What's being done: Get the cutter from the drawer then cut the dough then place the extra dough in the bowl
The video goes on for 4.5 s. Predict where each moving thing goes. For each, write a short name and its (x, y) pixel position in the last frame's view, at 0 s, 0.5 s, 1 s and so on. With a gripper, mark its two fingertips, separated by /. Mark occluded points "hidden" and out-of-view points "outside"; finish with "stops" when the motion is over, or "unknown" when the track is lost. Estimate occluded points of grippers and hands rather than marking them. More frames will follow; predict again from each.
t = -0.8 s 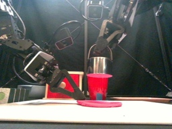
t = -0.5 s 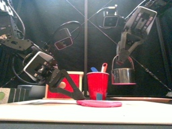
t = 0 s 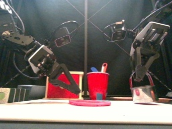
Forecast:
pink dough ring: (90, 103) (90, 103) (90, 103) (90, 103) (90, 101) (86, 87) (69, 61) (42, 66) hidden hidden
left gripper: (79, 93)/(78, 92) (83, 90)/(82, 90) (85, 96)/(84, 97) (86, 99)/(85, 99) (86, 98)/(85, 97) (82, 78)/(80, 78) (66, 54)/(64, 55) (42, 59)/(40, 59) (39, 71)/(37, 73) (48, 57)/(45, 61)
right gripper: (138, 81)/(137, 80) (137, 70)/(128, 79) (127, 67)/(121, 76) (127, 69)/(122, 78) (128, 71)/(123, 79) (129, 72)/(124, 80) (129, 72)/(123, 80) (127, 73)/(121, 80) (128, 73)/(121, 80) (109, 56)/(106, 64)

